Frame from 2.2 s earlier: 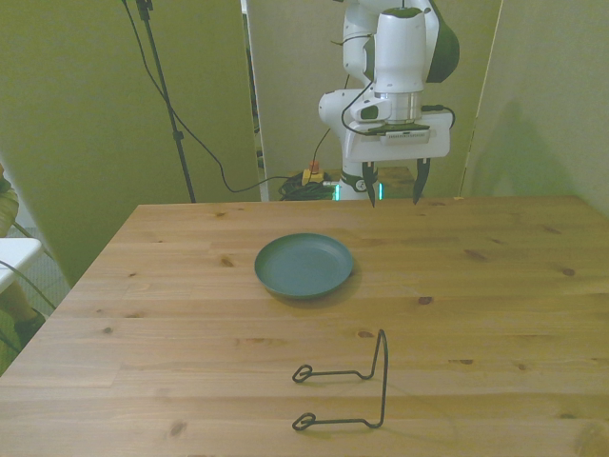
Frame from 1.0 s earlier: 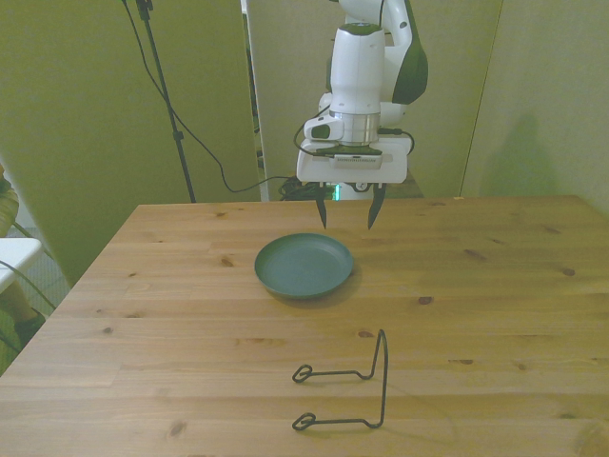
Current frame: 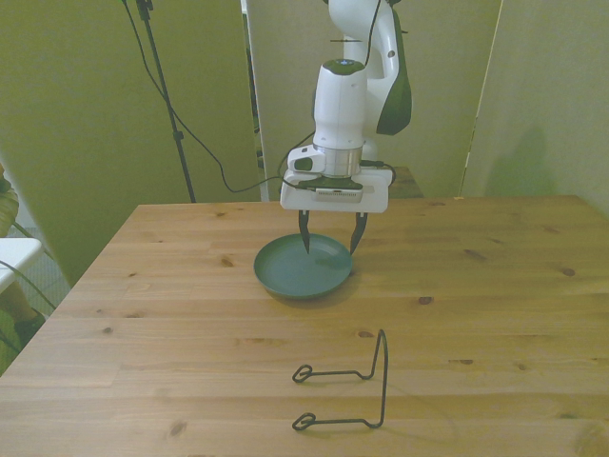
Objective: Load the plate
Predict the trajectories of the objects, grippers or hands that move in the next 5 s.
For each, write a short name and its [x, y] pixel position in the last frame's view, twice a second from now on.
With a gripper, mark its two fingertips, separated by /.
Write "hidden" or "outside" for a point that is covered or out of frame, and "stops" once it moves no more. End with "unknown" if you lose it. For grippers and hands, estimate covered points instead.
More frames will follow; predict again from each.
teal plate: [303, 266] [303, 266] [300, 266] [298, 266] [297, 267] [296, 267] [296, 267] [292, 267] [289, 267] [291, 268] [301, 260]
robot gripper: [308, 253]/[351, 255] [311, 259]/[354, 261] [308, 260]/[349, 262] [304, 261]/[344, 263] [305, 261]/[342, 264] [310, 262]/[341, 264] [314, 263]/[341, 265] [321, 265]/[339, 265] [328, 267]/[337, 266] [336, 262]/[340, 261] [347, 247]/[351, 247]

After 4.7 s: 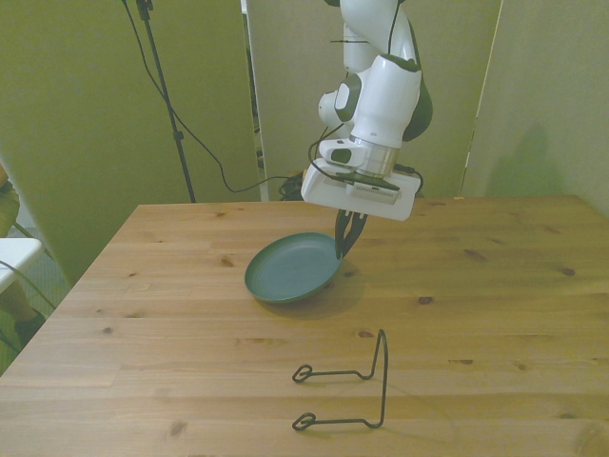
teal plate: [293, 268] [305, 254] [323, 252] [339, 249] [359, 243] [364, 238] [358, 242] [353, 255] [347, 272] [343, 293] [347, 312]
robot gripper: [339, 259]/[343, 258] [352, 239]/[356, 239] [366, 228]/[371, 228] [378, 216]/[383, 217] [390, 199]/[396, 200] [390, 187]/[397, 189] [379, 189]/[387, 190] [371, 199]/[379, 200] [366, 213]/[375, 215] [364, 232]/[374, 233] [367, 248]/[378, 249]

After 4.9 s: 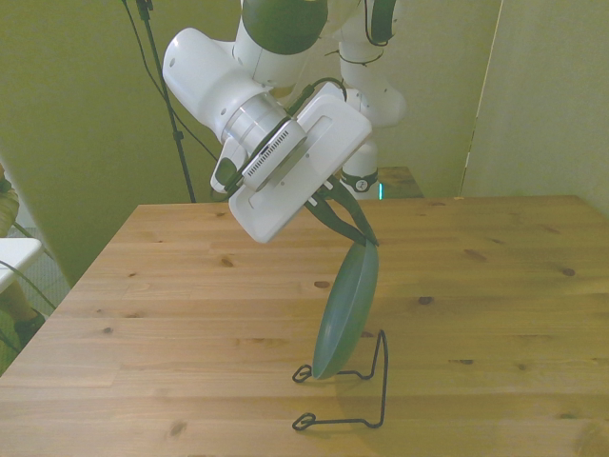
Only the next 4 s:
teal plate: [346, 308] [347, 328] [358, 341] [377, 354] [369, 358] stops
robot gripper: [367, 245]/[378, 246] [367, 260]/[379, 261] [374, 271]/[387, 271] [392, 282]/[405, 281] [382, 285]/[396, 285] [379, 291]/[393, 291] [379, 292]/[393, 292] [382, 304]/[401, 280] [382, 265]/[430, 220]

